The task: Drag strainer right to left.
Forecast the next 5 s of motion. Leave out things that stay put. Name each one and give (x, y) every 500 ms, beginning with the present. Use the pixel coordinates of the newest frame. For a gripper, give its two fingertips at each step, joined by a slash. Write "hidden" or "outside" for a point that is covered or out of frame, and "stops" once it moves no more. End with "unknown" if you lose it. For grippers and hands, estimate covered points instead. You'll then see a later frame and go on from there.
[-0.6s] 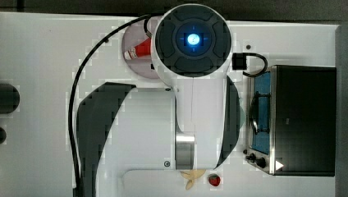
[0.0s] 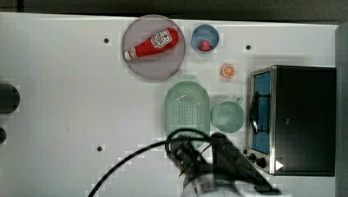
green oval strainer: (187, 115) (187, 115) (187, 115) (184, 116) (179, 117) (175, 117) (159, 118) (137, 118) (114, 119) (100, 115) (75, 111)
gripper: (215, 181)/(186, 148) (199, 137)/(183, 111) (188, 137)/(183, 114) (181, 127)/(179, 105) (170, 128)/(168, 106) (161, 132)/(160, 110) (147, 134)/(147, 112) (120, 133)/(120, 111) (99, 132)/(100, 110) (83, 126)/(85, 103) (72, 122)/(74, 100)

